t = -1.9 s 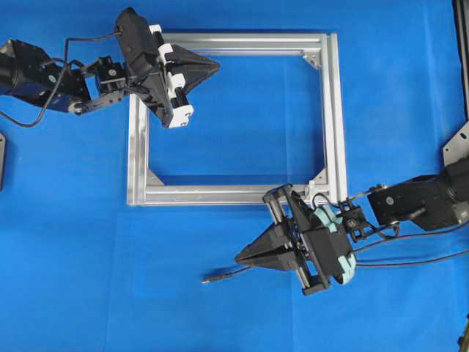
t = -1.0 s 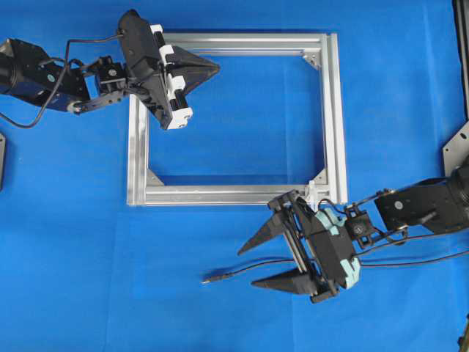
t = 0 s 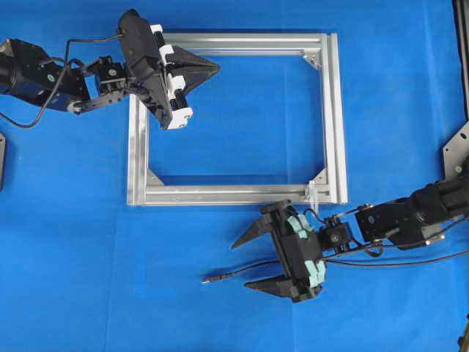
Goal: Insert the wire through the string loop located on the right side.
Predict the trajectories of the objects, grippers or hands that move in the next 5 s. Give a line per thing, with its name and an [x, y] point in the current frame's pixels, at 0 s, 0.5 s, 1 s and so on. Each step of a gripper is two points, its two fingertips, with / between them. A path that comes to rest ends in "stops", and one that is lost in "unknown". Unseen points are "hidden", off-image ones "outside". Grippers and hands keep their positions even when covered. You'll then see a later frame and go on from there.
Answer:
black wire with plug: [336, 263] [336, 262] [334, 259] [334, 259] [332, 259] [332, 260] [332, 260] [354, 243] [381, 225] [395, 209] [396, 197]
robot's right gripper: [247, 292]/[233, 245] [243, 288]/[232, 251] [238, 270]/[238, 269] [237, 272]/[237, 271] [237, 274]/[236, 273] [237, 273]/[236, 272] [237, 273]/[236, 272] [250, 266]/[250, 265] [330, 233]/[330, 231] [375, 217]/[374, 216] [370, 199]/[370, 198]

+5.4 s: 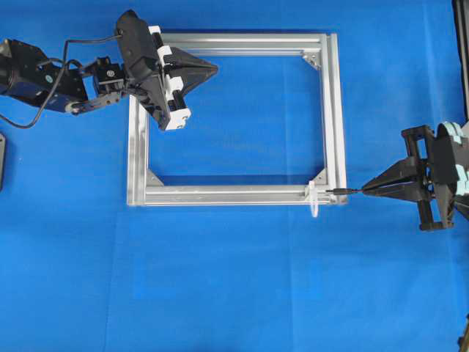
black wire with plug: [397, 188] [397, 188] [395, 188] [392, 188] [389, 188] [382, 192] [373, 198] stops
robot's left gripper: [214, 68]/[216, 71] [214, 68]/[216, 71] [214, 68]/[216, 71] [215, 69]/[216, 72] [214, 68]/[216, 71] [215, 68]/[216, 71] [215, 66]/[217, 69] [226, 116]/[227, 119] [223, 204]/[223, 207] [230, 205]/[229, 208] [290, 196]/[290, 200]
robot's right gripper: [368, 191]/[367, 190] [368, 191]/[367, 190] [367, 191]/[367, 190] [367, 191]/[367, 190] [360, 193]/[359, 192] [328, 196]/[328, 195] [317, 199]/[317, 198] stops

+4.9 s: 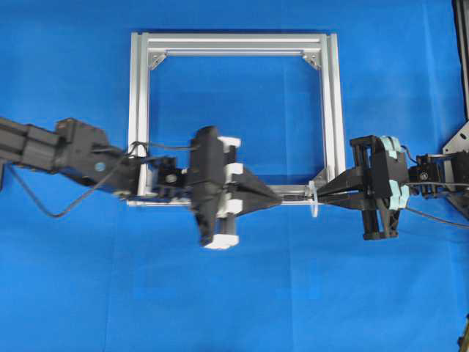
robot's left gripper: [275, 202]/[275, 205] [300, 195]/[300, 199] [299, 184]/[299, 211] [298, 174]/[299, 224] [295, 175]/[297, 221] [295, 175]/[297, 222] [295, 177]/[296, 224] [295, 179]/[296, 223] [293, 198]/[294, 205] stops
robot's right gripper: [317, 199]/[317, 198] [317, 199]/[317, 198] [317, 199]/[317, 198] [317, 199]/[317, 198] [317, 199]/[317, 198] [317, 199]/[317, 198] [317, 199]/[317, 198] [317, 199]/[317, 198] [317, 199]/[317, 198] [316, 202]/[316, 199] [321, 225]/[317, 177]

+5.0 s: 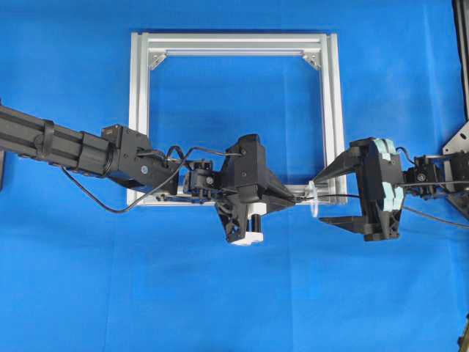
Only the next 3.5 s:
black wire with plug: [374, 200] [363, 202] [330, 207] [298, 208] [289, 205] [288, 201] stops
robot's left gripper: [293, 199]/[293, 206] [277, 197]/[277, 204] [201, 188]/[201, 195] [133, 191]/[133, 198] [121, 189]/[120, 196] [117, 175]/[112, 211] [126, 171]/[120, 215] [133, 158]/[128, 205]
robot's right gripper: [321, 225]/[317, 177] [321, 225]/[317, 177] [321, 226]/[317, 177] [321, 226]/[317, 177] [321, 225]/[317, 177] [323, 225]/[319, 176] [326, 223]/[322, 174] [341, 213]/[335, 160]

